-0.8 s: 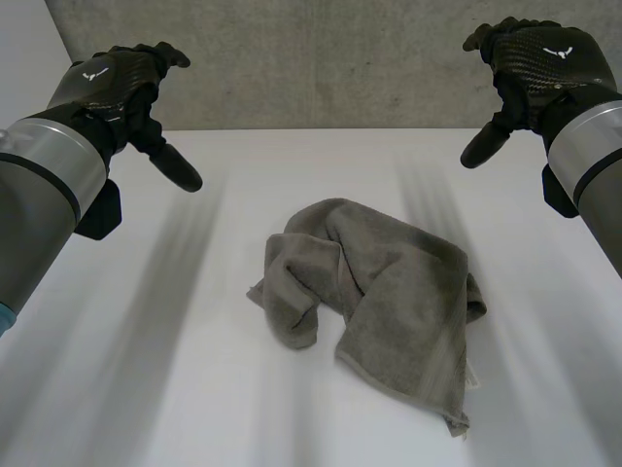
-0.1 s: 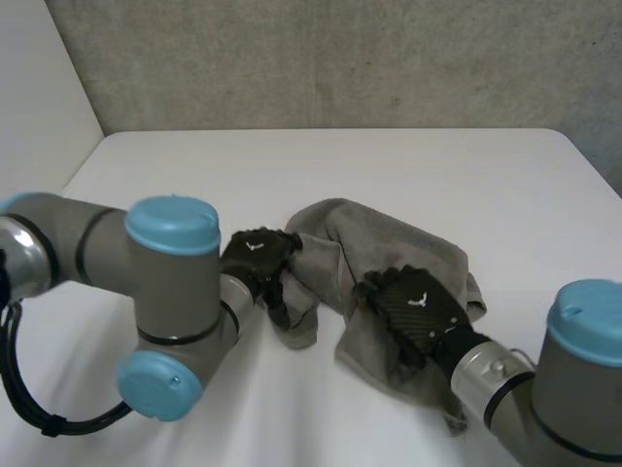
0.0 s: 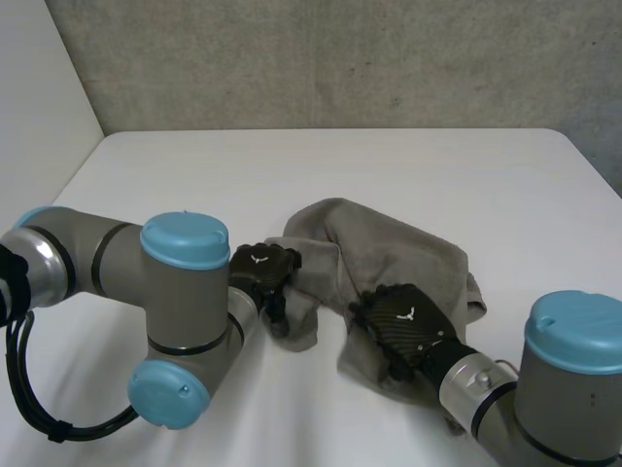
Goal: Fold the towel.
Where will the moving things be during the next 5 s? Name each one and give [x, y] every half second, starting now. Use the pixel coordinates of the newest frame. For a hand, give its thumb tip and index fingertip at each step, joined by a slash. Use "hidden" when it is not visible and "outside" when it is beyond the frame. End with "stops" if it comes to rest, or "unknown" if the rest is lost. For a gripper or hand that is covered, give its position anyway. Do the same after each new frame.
grey towel: [378, 299] [358, 300] [353, 315] [348, 331] [347, 304] [346, 276] [345, 249] [346, 256] [348, 263] stops
left robot hand: [282, 335]/[297, 265] [229, 350]/[251, 292] [229, 358]/[251, 298] [229, 366]/[252, 304] [222, 347]/[241, 290] [214, 329]/[230, 276] [206, 310]/[220, 263] [195, 312]/[207, 266] [184, 313]/[195, 270] [181, 314]/[191, 271] [179, 314]/[189, 272]
right robot hand: [393, 376]/[351, 308] [470, 284]/[448, 240] [470, 320]/[449, 270] [470, 356]/[451, 300] [463, 322]/[440, 272] [455, 288]/[429, 244] [448, 254]/[418, 216] [448, 310]/[415, 250] [449, 365]/[412, 283] [458, 358]/[426, 284] [469, 334]/[445, 278]

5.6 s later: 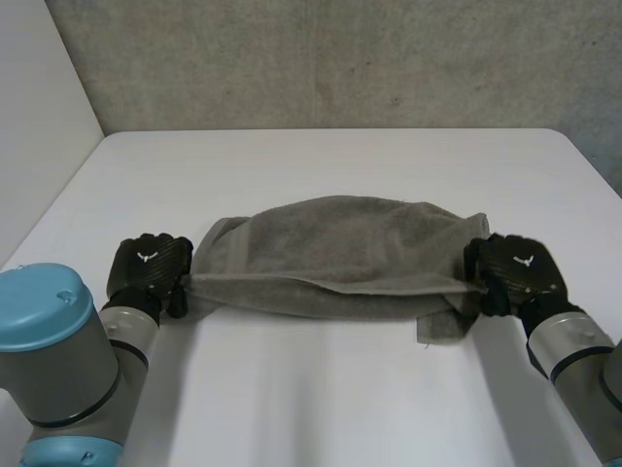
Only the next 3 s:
grey towel: [340, 264] [347, 261] [353, 258] [338, 246] [318, 231] [318, 216] [323, 202]
left robot hand: [178, 314]/[187, 272] [171, 267]/[181, 229] [165, 221]/[176, 186] [156, 234]/[165, 201] [147, 264]/[152, 230] [131, 254]/[136, 220] [113, 235]/[119, 199]
right robot hand: [483, 306]/[468, 270] [500, 259]/[478, 224] [517, 211]/[487, 179] [501, 240]/[465, 203] [476, 289]/[435, 243] [502, 260]/[469, 217] [540, 213]/[519, 175]

